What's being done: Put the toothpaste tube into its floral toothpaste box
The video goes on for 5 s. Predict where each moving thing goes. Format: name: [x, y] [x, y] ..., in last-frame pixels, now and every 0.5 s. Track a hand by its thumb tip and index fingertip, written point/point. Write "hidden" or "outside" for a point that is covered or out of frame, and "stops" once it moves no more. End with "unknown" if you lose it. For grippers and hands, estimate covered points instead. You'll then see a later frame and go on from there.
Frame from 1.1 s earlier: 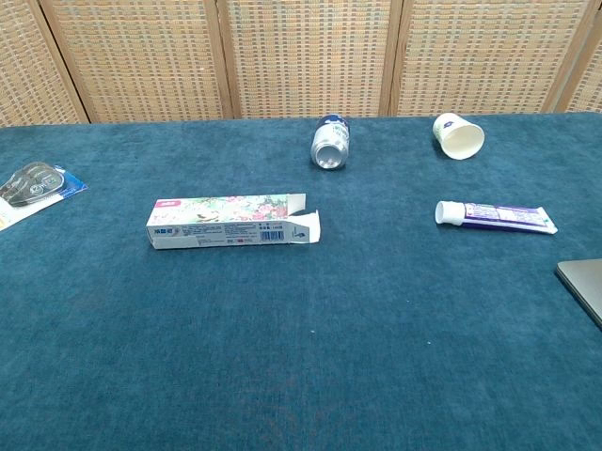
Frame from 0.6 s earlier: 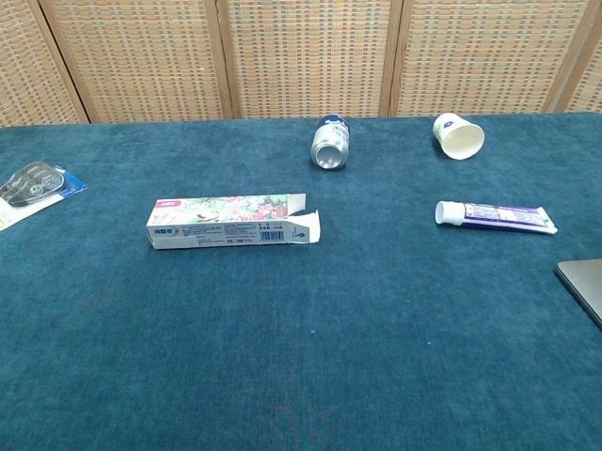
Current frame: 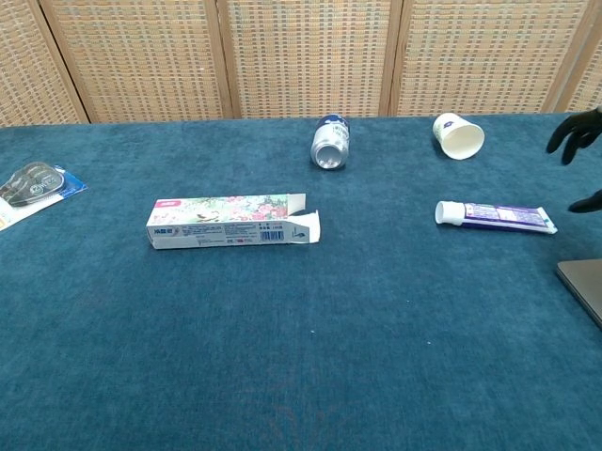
purple and white toothpaste tube: [495, 217] [495, 217] [495, 217] [491, 207] [510, 173] [548, 139] [568, 123] [579, 68] [578, 8] hidden [465, 6]
floral toothpaste box: [231, 222] [231, 222] [231, 222] [231, 222] [231, 222] [231, 222] [229, 223] [250, 178] [299, 126] [339, 118] [362, 112]
left robot hand: outside outside outside outside outside [125, 228]/[167, 142] [200, 242]/[233, 165] [235, 201]/[246, 144] [275, 162]/[281, 98] [310, 161]/[318, 91] [330, 156]/[340, 86]
right robot hand: [570, 209]/[548, 150] [509, 222]/[498, 180] [508, 234]/[499, 201] [504, 221]/[499, 195] [528, 189]/[523, 159] [574, 157]/[568, 123] [596, 143]/[592, 106] outside outside outside outside

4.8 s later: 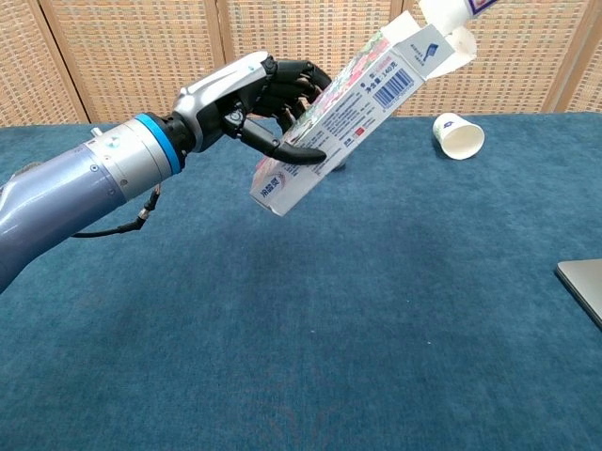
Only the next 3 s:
floral toothpaste box: [355, 114] [373, 109] [391, 99] [389, 92] [313, 115] [245, 184] [237, 238]
left robot hand: [325, 156]/[333, 87] [339, 155]/[350, 83] [357, 147]/[365, 73] [353, 138]/[359, 65] [280, 154]/[294, 85] [220, 213]/[243, 154] [207, 239]/[242, 157]

